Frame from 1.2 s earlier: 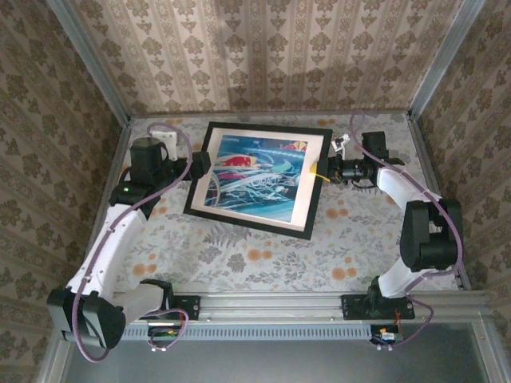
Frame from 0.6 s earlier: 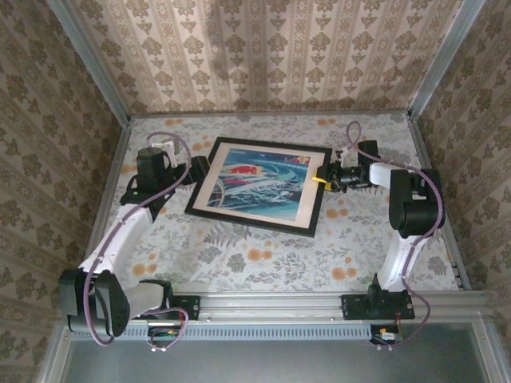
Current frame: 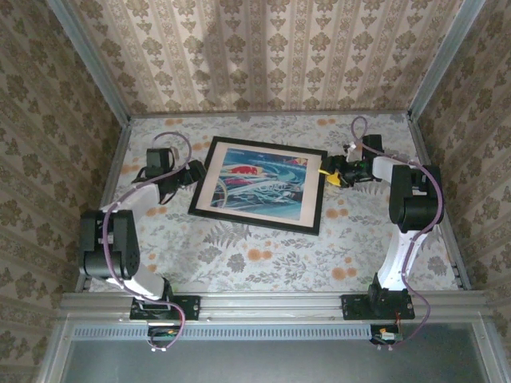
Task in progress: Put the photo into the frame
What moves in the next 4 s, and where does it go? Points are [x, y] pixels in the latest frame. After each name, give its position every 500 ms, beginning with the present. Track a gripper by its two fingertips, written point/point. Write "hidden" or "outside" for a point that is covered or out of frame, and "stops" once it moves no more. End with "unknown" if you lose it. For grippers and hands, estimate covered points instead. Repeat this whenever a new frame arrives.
black picture frame with racing photo: [262, 184] [262, 184] [265, 185] [271, 187] stops
robot's left gripper: [182, 180]/[201, 170] [186, 187]/[204, 177] [194, 193]/[208, 185] [204, 199]/[219, 192] [171, 186]/[193, 180] [139, 187]/[167, 180] [149, 181]/[176, 179] [155, 180]/[182, 180] [155, 179]/[183, 180]
robot's right gripper: [318, 170]/[327, 178] [317, 171]/[327, 178] [312, 167]/[322, 173] [314, 160]/[323, 166] [337, 152]/[353, 156] [359, 177]/[384, 183] [358, 177]/[384, 182] [347, 176]/[374, 179] [347, 174]/[375, 177]

